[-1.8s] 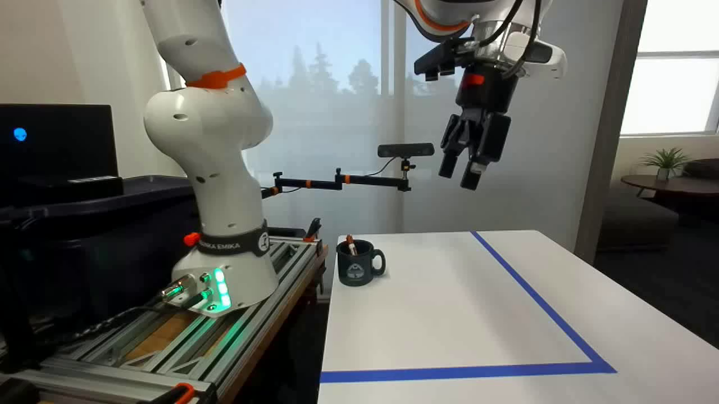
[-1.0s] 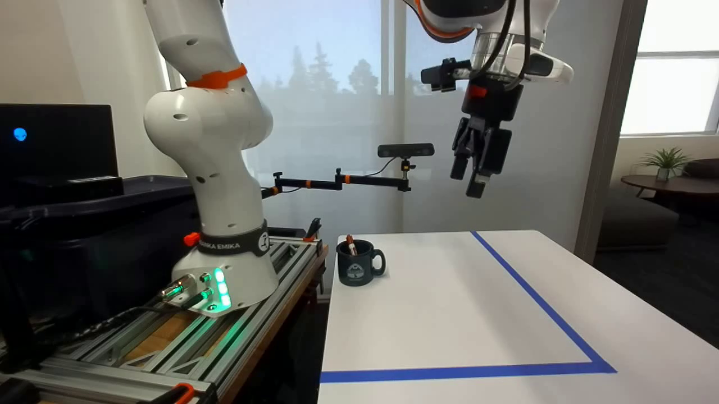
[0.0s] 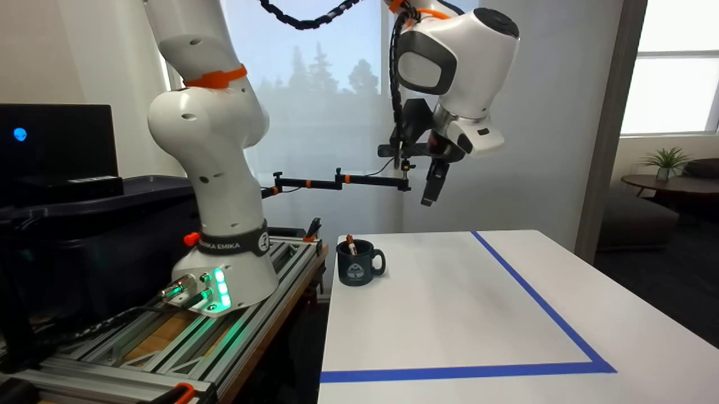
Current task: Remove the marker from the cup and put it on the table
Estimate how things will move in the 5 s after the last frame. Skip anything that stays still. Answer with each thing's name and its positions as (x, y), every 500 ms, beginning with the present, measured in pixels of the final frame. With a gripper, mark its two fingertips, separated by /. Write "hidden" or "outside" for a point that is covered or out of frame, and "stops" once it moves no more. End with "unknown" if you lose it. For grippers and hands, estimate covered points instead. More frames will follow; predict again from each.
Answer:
gripper: (426, 205)/(432, 179) (415, 209)/(423, 184) (404, 217)/(415, 192) (394, 226)/(407, 202) (385, 232)/(399, 210) (372, 235)/(388, 213) (356, 234)/(374, 214) (359, 234)/(377, 214) (350, 236)/(369, 217) (342, 240)/(362, 222) (339, 242)/(360, 226)

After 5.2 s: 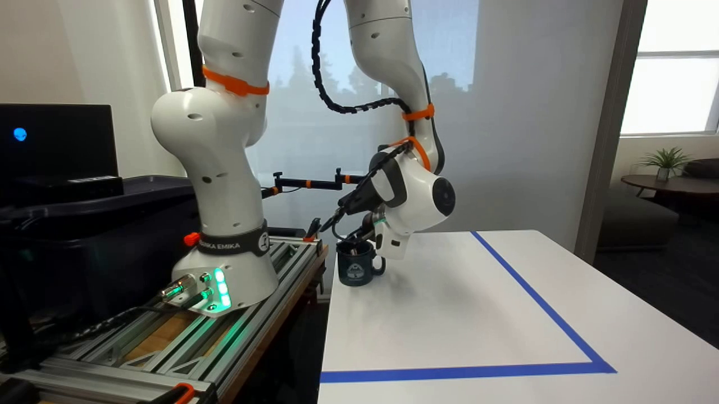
gripper: (339, 246)/(360, 230) (340, 247)/(358, 234) (343, 248)/(357, 238) (345, 251)/(359, 241) (349, 253)/(360, 244) (352, 250)/(361, 243) (355, 247)/(357, 246) (356, 247)/(363, 241) (356, 246)/(362, 242) (354, 242)/(361, 238) (355, 239)/(359, 236)

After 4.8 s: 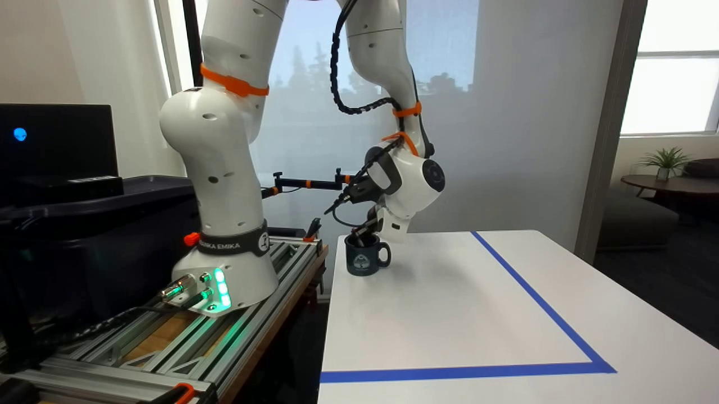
red and white marker: (363, 246) (364, 244) (366, 237) (368, 220) (385, 223) (396, 240) (398, 257) (401, 273) (405, 281) (409, 274) (409, 266)
gripper: (354, 240)/(360, 236) (355, 238)/(359, 235) (354, 226)/(358, 223) (358, 211)/(362, 208) (375, 217)/(379, 214) (383, 234)/(388, 231) (383, 252)/(388, 250) (384, 271)/(388, 268) (395, 277)/(398, 274) (394, 270)/(398, 263) (382, 267)/(389, 251)

